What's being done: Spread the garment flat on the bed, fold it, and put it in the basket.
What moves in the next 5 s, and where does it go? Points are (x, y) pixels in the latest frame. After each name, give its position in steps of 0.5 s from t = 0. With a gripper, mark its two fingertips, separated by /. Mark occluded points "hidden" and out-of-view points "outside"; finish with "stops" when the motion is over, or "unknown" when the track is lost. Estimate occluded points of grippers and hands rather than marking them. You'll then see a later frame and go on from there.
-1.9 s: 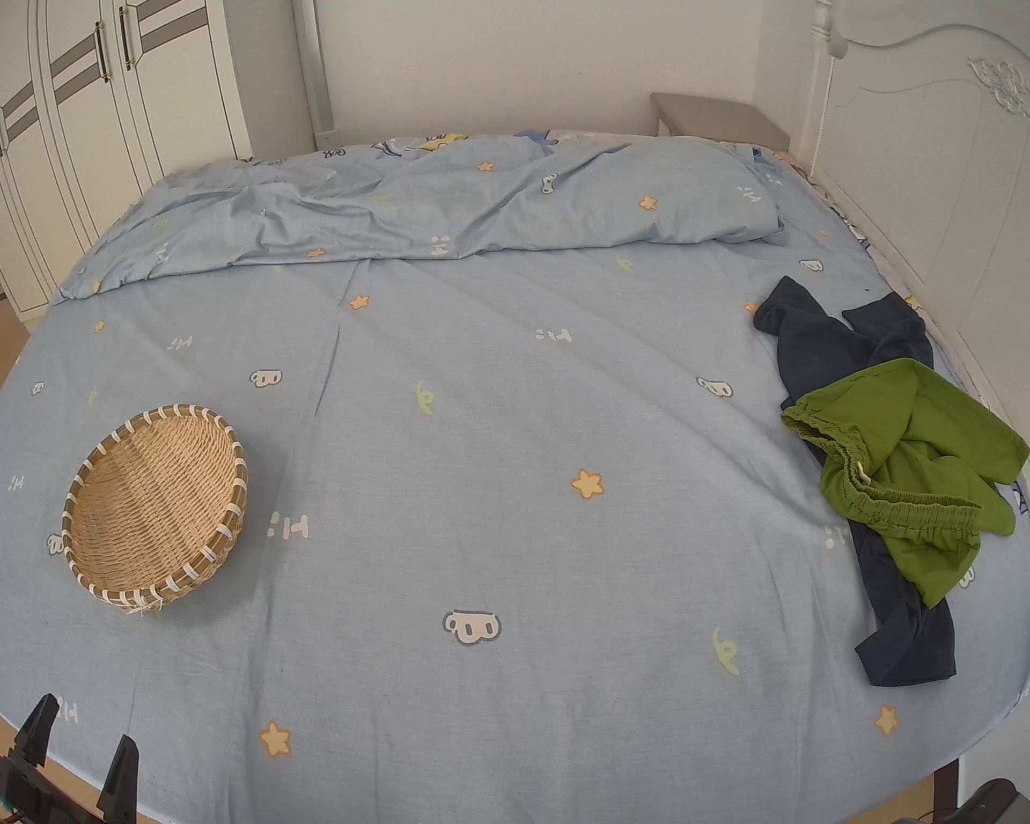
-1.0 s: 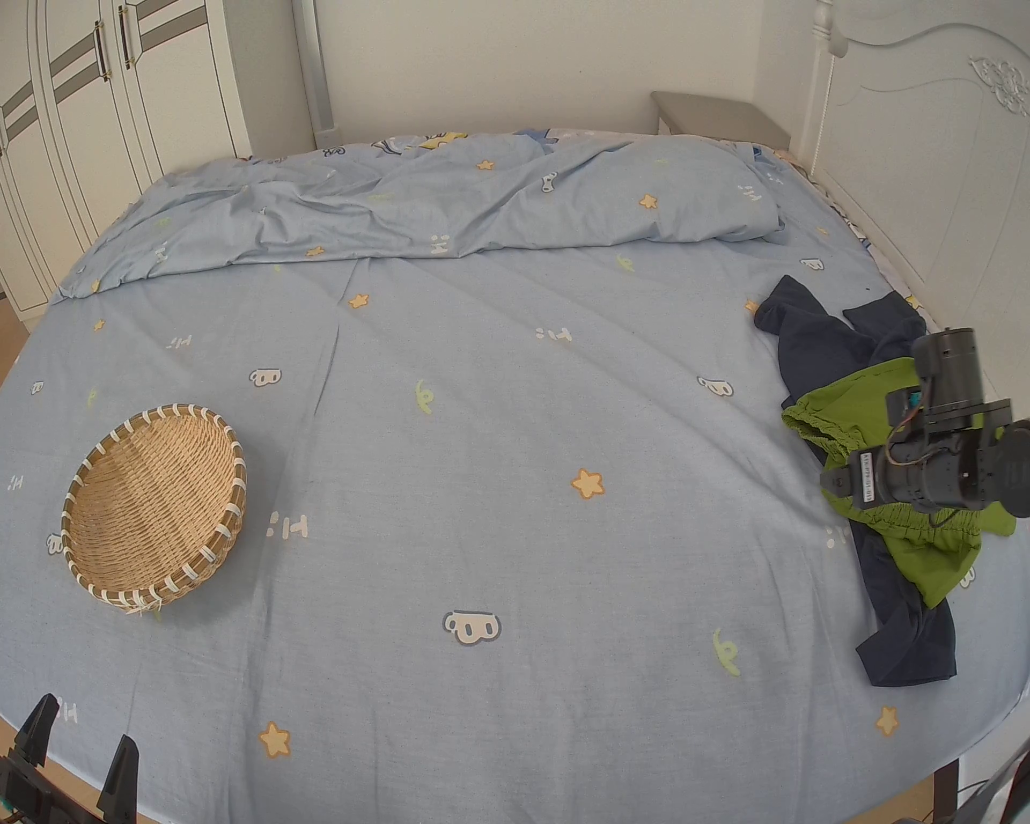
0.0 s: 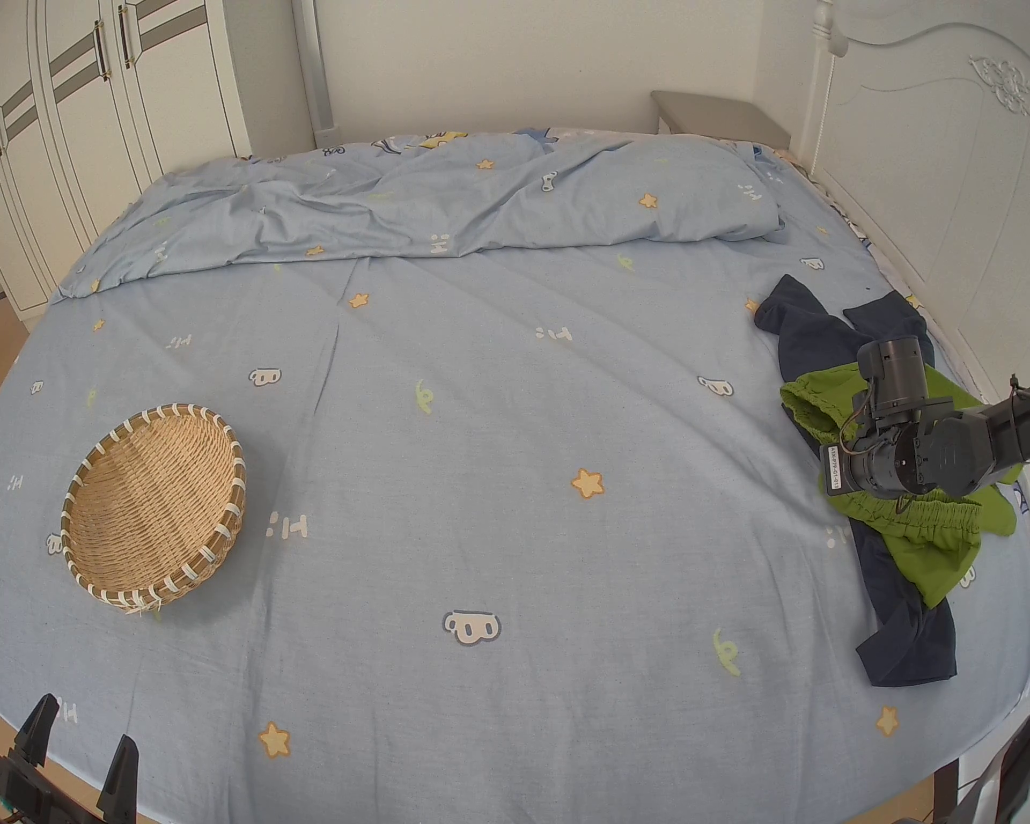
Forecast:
green shorts: (906, 457) (895, 434) (885, 411) (779, 435) (624, 504) (565, 552) (555, 558) stops
robot's left gripper: (50, 691)/(123, 734) (50, 691)/(123, 734) (50, 691)/(123, 734) (50, 691)/(123, 734) (50, 691)/(123, 734) (50, 691)/(123, 734) (50, 691)/(123, 734) (49, 690)/(123, 734) (9, 622)/(52, 677) (206, 653)/(246, 671) (332, 701)/(381, 711)
robot's right gripper: (835, 465)/(843, 463) (861, 389)/(870, 390) (882, 219)/(889, 229) (722, 242)/(731, 254) (457, 373)/(471, 379) (358, 433)/(462, 452) (437, 462)/(534, 480) (647, 508)/(709, 532) (713, 518)/(762, 545) (717, 525)/(765, 551) (713, 533)/(762, 556)

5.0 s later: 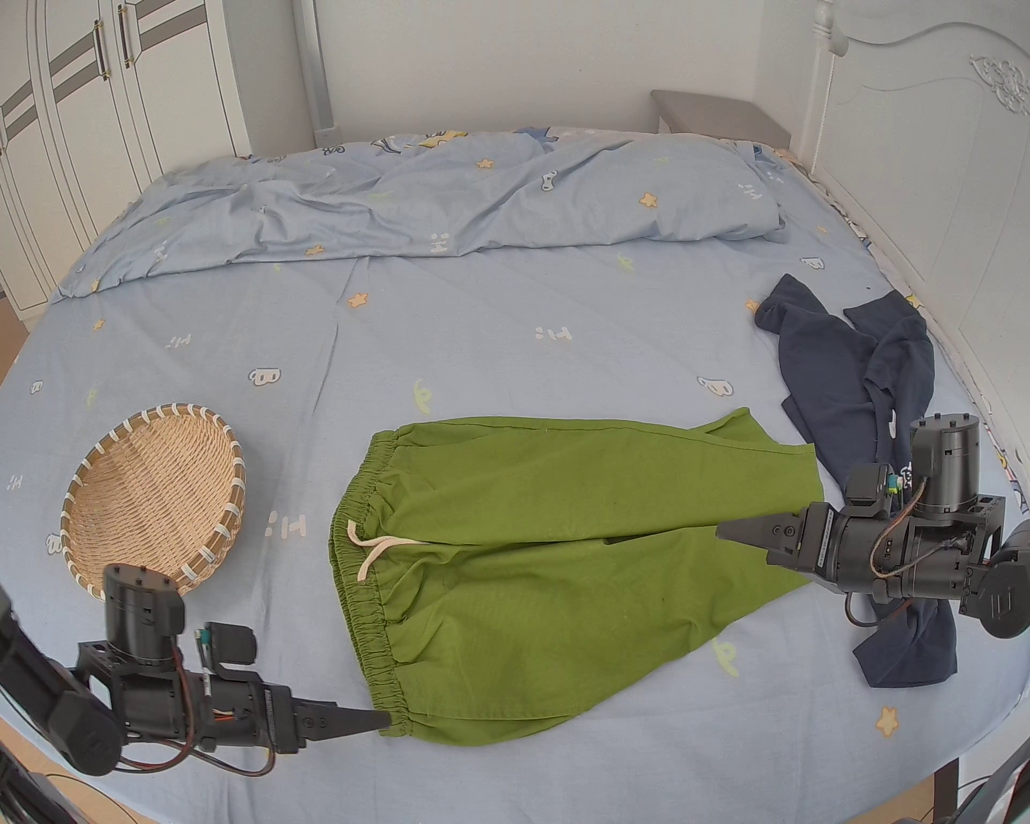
green shorts: (555, 558) (555, 558) (555, 558) (549, 563) (536, 568) (523, 568) stops
robot's left gripper: (332, 701)/(381, 711) (380, 720)/(427, 721) (405, 686)/(422, 684) (379, 695)/(384, 693) (314, 675)/(318, 672) (288, 659)/(291, 656) stops
robot's right gripper: (713, 533)/(762, 556) (709, 543)/(759, 565) (708, 543)/(759, 565) (709, 543)/(760, 565) (697, 561)/(749, 575) (690, 593)/(741, 604) (693, 560)/(741, 573) (750, 553)/(790, 574) (787, 606)/(822, 624) (758, 632)/(791, 646) (746, 630)/(770, 643)

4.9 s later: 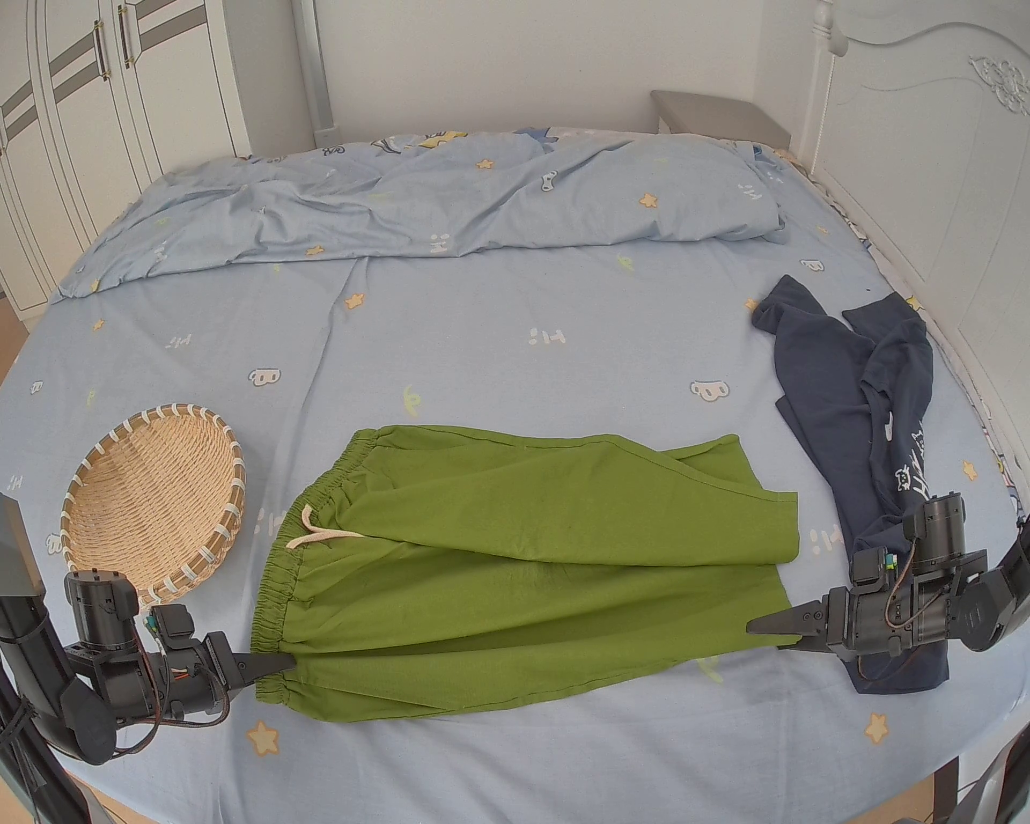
green shorts: (517, 570) (517, 571) (516, 606) (515, 641) (516, 668) (517, 680) stops
robot's left gripper: (281, 657)/(285, 653) (282, 659)/(285, 656) (281, 687)/(285, 683) (259, 731)/(264, 728) (242, 737)/(248, 735) (250, 774)/(256, 774) (241, 786)/(274, 785) (212, 749)/(260, 741) (196, 570)/(243, 552) (282, 489)/(332, 465) (313, 516)/(364, 495)
robot's right gripper: (744, 629)/(773, 644) (758, 636)/(761, 637) (783, 646)/(785, 648) (799, 692)/(802, 692) (795, 775)/(798, 773) (792, 769)/(796, 768) (779, 773)/(806, 764) (786, 752)/(824, 735) (824, 623)/(857, 610) (829, 575)/(861, 565) (825, 578)/(857, 568)

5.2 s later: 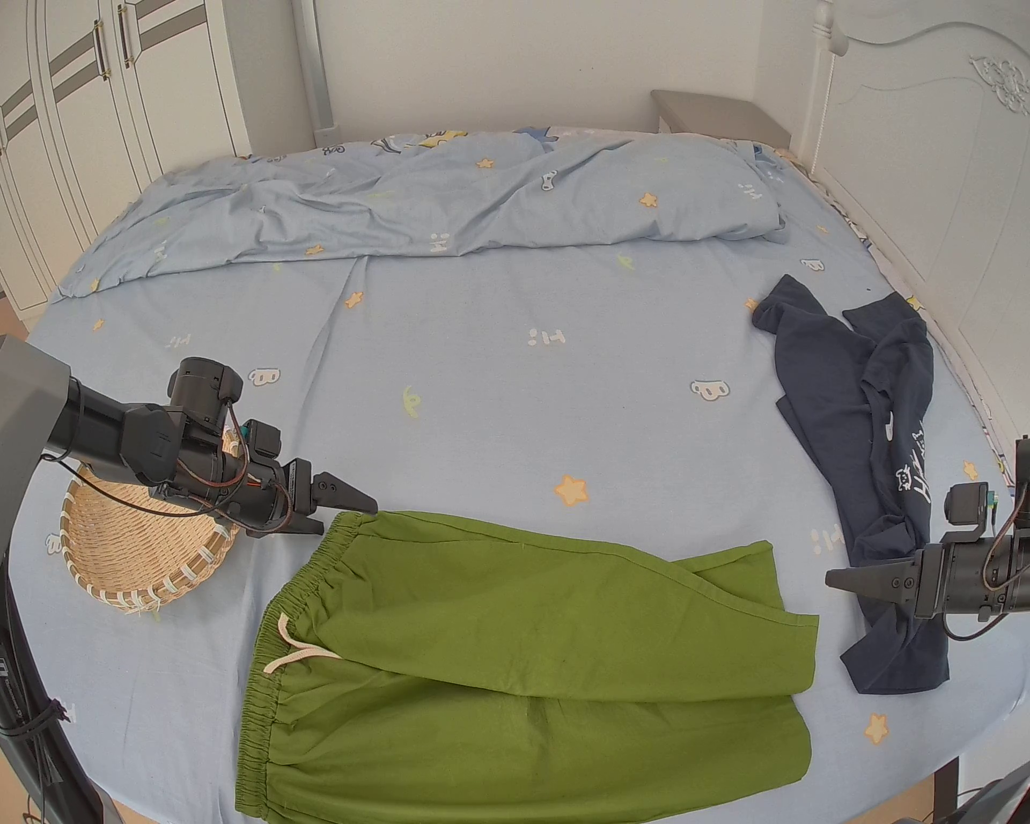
green shorts: (518, 686) (518, 686) (517, 683) (516, 680) (515, 679) (515, 679) (516, 677) (523, 665) (534, 620) (528, 592) (523, 583)
robot's left gripper: (319, 523)/(369, 502) (344, 525)/(364, 517) (342, 519)/(347, 516) (332, 508)/(337, 506) (331, 508)/(336, 506) (333, 510)/(338, 508) (333, 511)/(338, 509) (323, 501)/(328, 498) (298, 462)/(303, 459) (283, 431)/(288, 428) (282, 418)/(286, 416)
robot's right gripper: (823, 580)/(856, 570) (821, 584)/(854, 575) (811, 611)/(846, 605) (795, 647)/(832, 641) (768, 641)/(806, 633) (771, 631)/(787, 630) (787, 619)/(789, 619) (778, 521)/(781, 521) (775, 388)/(778, 389) (738, 346)/(741, 347) (712, 344)/(715, 345)

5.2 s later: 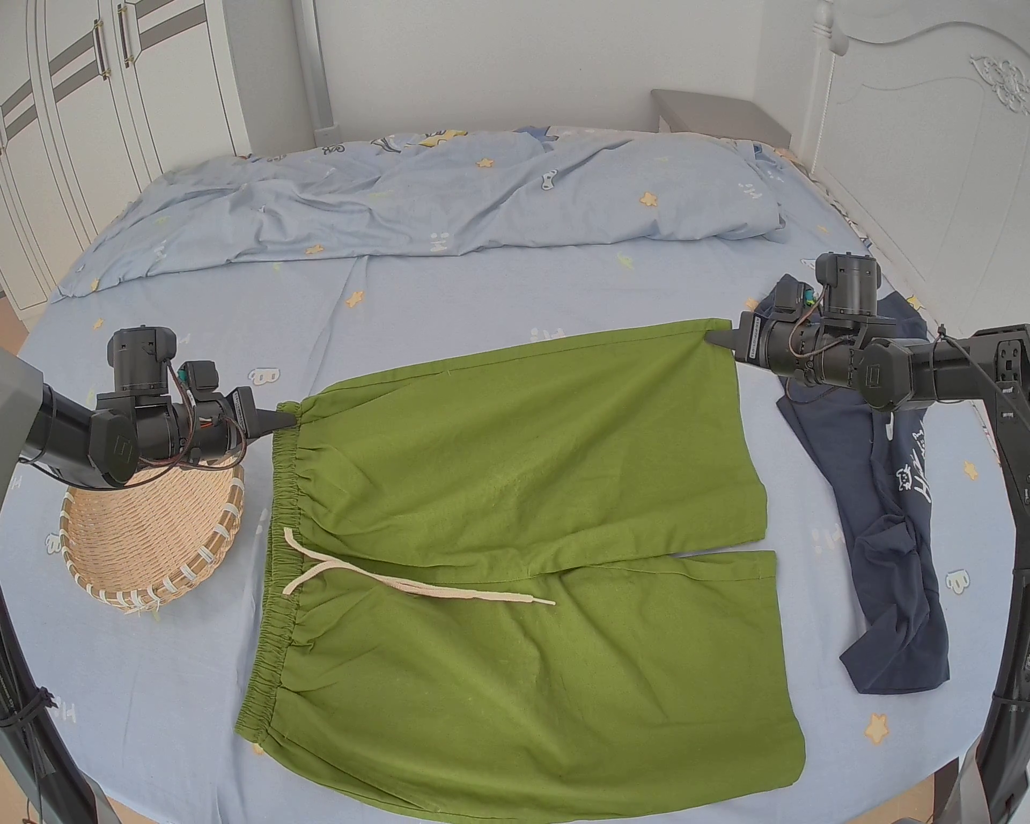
robot's left gripper: (283, 419)/(287, 416) (281, 412)/(286, 409) (268, 421)/(310, 396) (264, 405)/(307, 372) (254, 513)/(293, 468) (239, 703)/(282, 685) (227, 721)/(273, 716) (246, 705)/(290, 701) (262, 706)/(267, 706) (249, 700)/(254, 699) (249, 700)/(253, 699)
robot's right gripper: (707, 340)/(710, 341) (698, 339)/(701, 340) (673, 341)/(719, 355) (699, 348)/(745, 367) (752, 461)/(799, 482) (795, 615)/(838, 621) (804, 625)/(845, 627) (803, 619)/(844, 621) (793, 672)/(835, 668) (765, 768)/(809, 751) (745, 799)/(785, 781)

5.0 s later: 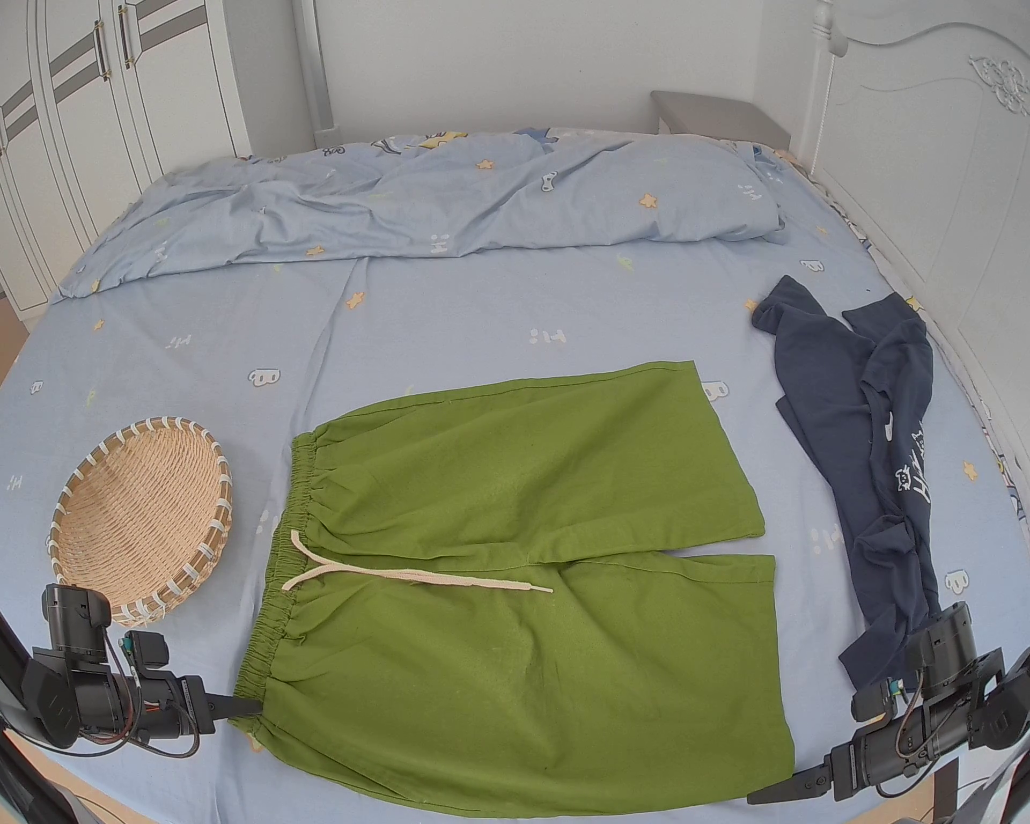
green shorts: (518, 594) (518, 594) (518, 594) (518, 594) (518, 588) (519, 569) (521, 520) (520, 483) (521, 462) stops
robot's left gripper: (249, 700)/(253, 699) (249, 700)/(253, 699) (249, 700)/(253, 700) (248, 701)/(252, 700) (246, 702)/(249, 699) (220, 648)/(223, 643) (208, 531)/(211, 524) (229, 449)/(233, 442) (241, 416)/(245, 409) (252, 392)/(255, 386) (260, 404)/(264, 398)
robot's right gripper: (745, 799)/(785, 781) (726, 798)/(765, 778) (733, 797)/(755, 786) (744, 794)/(748, 792) (771, 777)/(775, 776) (801, 665)/(804, 664) (807, 516)/(810, 518) (782, 414)/(785, 417) (761, 358)/(765, 360) (755, 353)/(758, 355) (741, 364)/(744, 365)

